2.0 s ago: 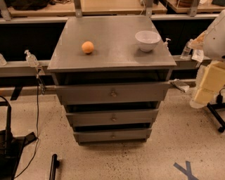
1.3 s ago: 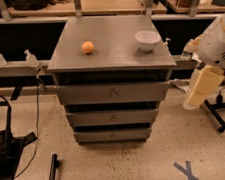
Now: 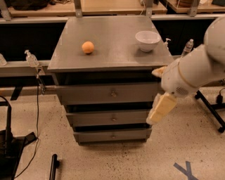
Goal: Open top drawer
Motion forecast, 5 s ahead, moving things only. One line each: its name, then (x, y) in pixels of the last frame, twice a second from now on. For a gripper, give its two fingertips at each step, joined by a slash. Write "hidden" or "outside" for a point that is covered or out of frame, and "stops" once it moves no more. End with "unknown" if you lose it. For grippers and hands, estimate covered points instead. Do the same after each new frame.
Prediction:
robot gripper with yellow fingers: (152, 73)/(149, 122) (138, 78)/(138, 125) (129, 81)/(129, 127) (128, 81)/(129, 128) (128, 85)/(128, 129) (127, 88)/(128, 129) (126, 86)/(128, 126) (129, 80)/(131, 119) (131, 75)/(132, 111) (131, 73)/(132, 107) (131, 74)/(131, 103)

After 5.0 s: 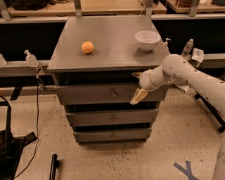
gray top drawer: (112, 88) (112, 88) (113, 90) (113, 91) (113, 92) (114, 95) stops
robot gripper with yellow fingers: (131, 74)/(131, 103) (129, 81)/(129, 105) (128, 83)/(129, 108) (128, 86)/(129, 110) (127, 87)/(128, 110) (123, 94)/(126, 113) (118, 97)/(123, 118) (118, 95)/(122, 112) (121, 92)/(122, 95) (125, 87)/(126, 90) (129, 88)/(130, 90)

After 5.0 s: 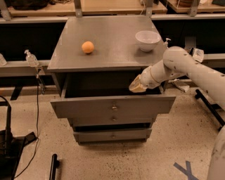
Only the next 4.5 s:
gray top drawer: (113, 96) (113, 97) (114, 100) (114, 102) (114, 103) (114, 105) (114, 108) stops
robot gripper with yellow fingers: (129, 88)/(130, 90) (130, 91)/(131, 93) (130, 93)/(131, 96) (129, 97)/(130, 99) (128, 101)/(129, 103) (127, 104)/(128, 107) (127, 109)/(128, 112) (127, 105)/(129, 109) (128, 99)/(129, 102) (129, 95)/(130, 98)

